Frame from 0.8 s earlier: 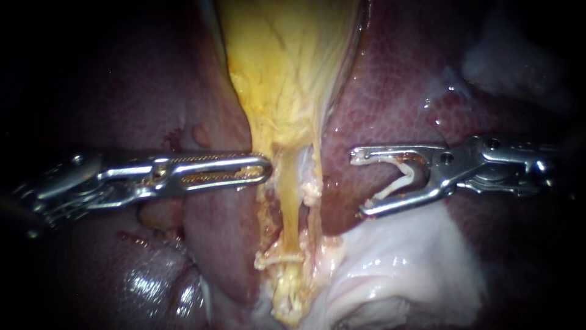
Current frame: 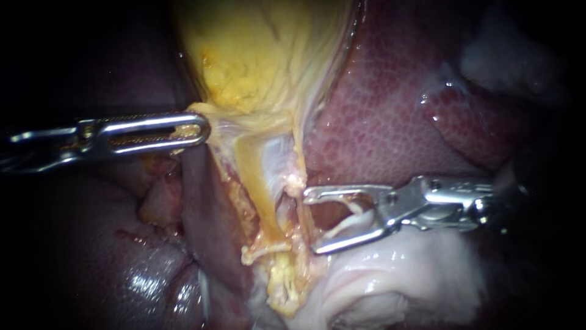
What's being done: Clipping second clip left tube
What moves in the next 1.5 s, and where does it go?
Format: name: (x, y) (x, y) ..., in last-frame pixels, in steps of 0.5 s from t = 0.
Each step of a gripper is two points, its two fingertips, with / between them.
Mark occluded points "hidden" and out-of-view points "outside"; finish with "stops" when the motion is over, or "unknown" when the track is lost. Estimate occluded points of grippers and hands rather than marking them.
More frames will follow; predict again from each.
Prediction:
white surgical clip: (346, 218) (316, 234) (285, 251) (270, 255)
right gripper: (305, 194)/(315, 249) (275, 213)/(287, 266) (246, 231)/(259, 282) (234, 251)/(239, 274)

